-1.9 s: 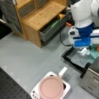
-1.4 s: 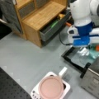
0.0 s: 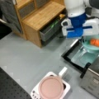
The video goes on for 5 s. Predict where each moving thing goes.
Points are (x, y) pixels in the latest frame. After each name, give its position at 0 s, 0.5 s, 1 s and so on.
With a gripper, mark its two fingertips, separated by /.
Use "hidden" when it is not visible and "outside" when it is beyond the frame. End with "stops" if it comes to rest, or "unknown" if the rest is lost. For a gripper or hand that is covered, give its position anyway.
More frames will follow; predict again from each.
teal bowl: (93, 44) (90, 41) (86, 39) (83, 37) (77, 36) (71, 34) (58, 35) (43, 39) (31, 44) (26, 49) (22, 56)
orange toy carrot: (95, 42) (91, 40) (88, 38) (84, 36) (79, 35) (74, 34) (61, 34) (47, 37) (36, 43) (31, 48) (27, 55)
gripper: (83, 41)/(83, 41) (79, 39)/(80, 39) (75, 36)/(76, 36) (71, 35)/(71, 35) (66, 32)/(67, 32) (60, 32)/(60, 32) (47, 32)/(47, 32) (34, 34)/(34, 34) (22, 40)/(23, 40) (17, 45)/(18, 45) (14, 52)/(15, 52)

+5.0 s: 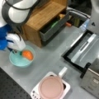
teal bowl: (22, 56) (23, 63) (24, 68) (25, 71) (25, 72) stops
orange toy carrot: (27, 55) (27, 62) (28, 66) (29, 69) (29, 70) stops
gripper: (14, 52)/(15, 52) (15, 59)/(15, 59) (18, 64)/(18, 64) (18, 66)/(18, 66) (16, 65)/(20, 67) (14, 64)/(22, 68) (12, 62)/(21, 66) (10, 60)/(20, 64) (13, 57)/(23, 62) (17, 54)/(27, 59) (24, 52)/(35, 59)

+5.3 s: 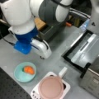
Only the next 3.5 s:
gripper: (31, 50)/(42, 57) (39, 45)/(51, 52) (44, 39)/(56, 46) (50, 35)/(62, 42) (52, 35)/(64, 42) (51, 35)/(63, 42) stops

